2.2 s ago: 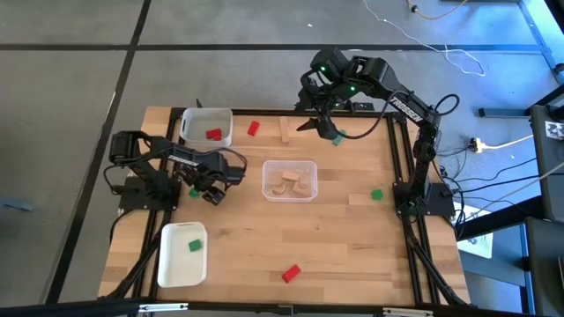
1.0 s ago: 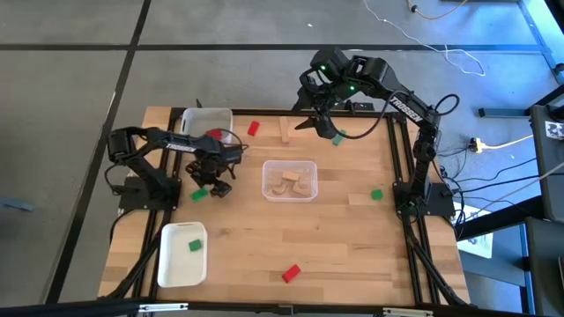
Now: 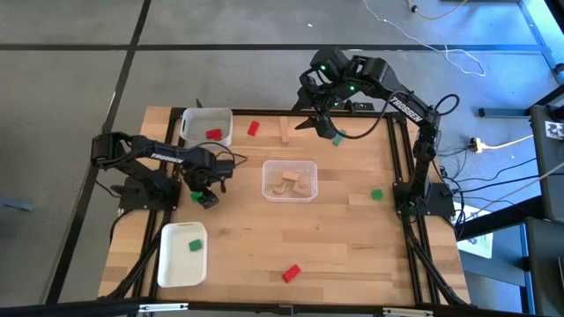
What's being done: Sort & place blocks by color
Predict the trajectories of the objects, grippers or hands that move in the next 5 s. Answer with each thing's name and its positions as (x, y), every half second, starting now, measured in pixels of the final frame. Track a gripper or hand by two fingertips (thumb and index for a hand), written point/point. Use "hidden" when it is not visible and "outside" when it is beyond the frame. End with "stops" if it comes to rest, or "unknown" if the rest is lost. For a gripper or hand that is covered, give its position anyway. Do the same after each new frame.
green block: (197, 195) (197, 195) (196, 195) hidden hidden hidden hidden hidden hidden hidden (188, 266)
robot's left gripper: (195, 190)/(202, 201) (196, 191)/(202, 200) (201, 191)/(204, 196) (205, 199)/(206, 206) (183, 236)/(185, 243) (180, 254)/(183, 262) (185, 251)/(187, 260) (187, 253)/(190, 263) (185, 261)/(187, 269) (187, 259)/(189, 269) (186, 247)/(188, 257)
robot's right gripper: (295, 129)/(290, 114) (295, 129)/(290, 114) (295, 129)/(290, 114) (295, 129)/(290, 114) (296, 143)/(286, 129) stops

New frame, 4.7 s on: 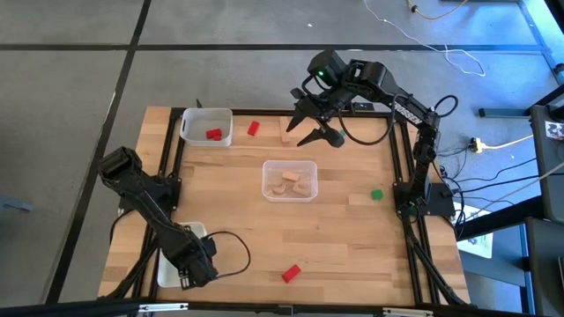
human hand: outside outside outside outside outside outside outside (301, 313)/(304, 306) (304, 309)/(309, 302) (306, 289)/(309, 281) (292, 279)/(284, 274)
robot's left gripper: (186, 258)/(188, 268) (190, 231)/(193, 240) (207, 184)/(213, 192) (205, 147)/(212, 154) (203, 127)/(210, 134) (208, 119)/(216, 125) stops
robot's right gripper: (297, 146)/(287, 132) (298, 147)/(288, 133) (301, 143)/(297, 130) (286, 115)/(294, 106) (281, 111)/(292, 107) (283, 127)/(294, 124) (281, 134)/(291, 132) (278, 134)/(288, 132) (277, 131)/(283, 126) (279, 138)/(276, 129) (284, 140)/(276, 132)

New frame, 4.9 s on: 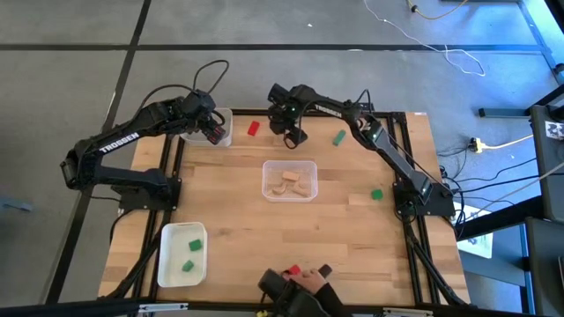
long plain wooden block: (280, 132) (280, 132) (284, 131) (287, 132) stops
human hand: (291, 279)/(284, 274) (294, 276)/(287, 272) (300, 276)/(294, 271) (304, 279)/(298, 274) (306, 280)/(300, 275) (302, 277)/(295, 271) (303, 278)/(296, 273) (304, 278)/(297, 272) (305, 276)/(298, 270) (309, 278)/(303, 271) (311, 279)/(305, 272)
robot's right gripper: (284, 140)/(277, 131) (288, 141)/(279, 135) (291, 140)/(283, 133) (310, 150)/(302, 143) (302, 140)/(294, 133) (301, 137)/(291, 131) (300, 136)/(290, 130) (300, 138)/(291, 132) (301, 139)/(291, 133) (297, 142)/(290, 135) (294, 143)/(288, 135)

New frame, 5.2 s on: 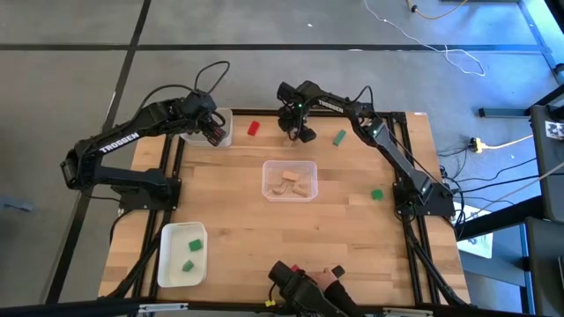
long plain wooden block: (291, 133) (291, 132) hidden hidden hidden (289, 185) stops
human hand: (311, 279)/(306, 273) (313, 280)/(308, 274) (305, 291)/(298, 285) outside outside outside outside outside outside outside outside
robot's left gripper: (209, 117)/(216, 124) (209, 117)/(216, 124) (209, 117)/(216, 124) (209, 117)/(216, 124) (209, 117)/(215, 124) (209, 117)/(215, 124) (211, 117)/(217, 124) (232, 114)/(239, 118) (248, 129)/(254, 132) stops
robot's right gripper: (293, 142)/(288, 135) (293, 140)/(290, 135) (292, 135)/(288, 130) (291, 157)/(287, 152) (283, 185)/(278, 180) (284, 191)/(277, 184) (280, 178)/(274, 169) (279, 161)/(273, 152) (286, 149)/(281, 139) (288, 142)/(284, 132) (282, 138)/(277, 127)

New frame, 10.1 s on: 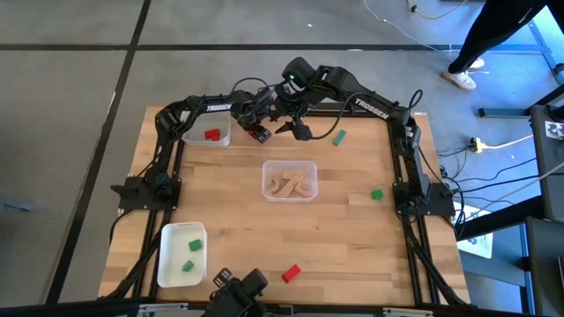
red block: (253, 129) (253, 129) hidden hidden hidden (212, 112) (207, 129) stops
robot's left gripper: (249, 130)/(256, 137) (251, 132)/(256, 136) (255, 129)/(259, 134) (253, 119)/(255, 124) (236, 110)/(240, 115) (206, 114)/(210, 118) (209, 129)/(214, 133) (207, 124)/(212, 130) (209, 124)/(215, 129) (209, 114)/(216, 119) (206, 111)/(214, 116)
robot's right gripper: (275, 133)/(270, 122) (275, 133)/(270, 122) (275, 133)/(270, 122) (275, 133)/(270, 122) (281, 133)/(277, 122) (291, 113)/(291, 104) (290, 110)/(290, 100) (290, 110)/(290, 100) (287, 110)/(287, 100) (310, 111)/(317, 103) (331, 117)/(342, 115)

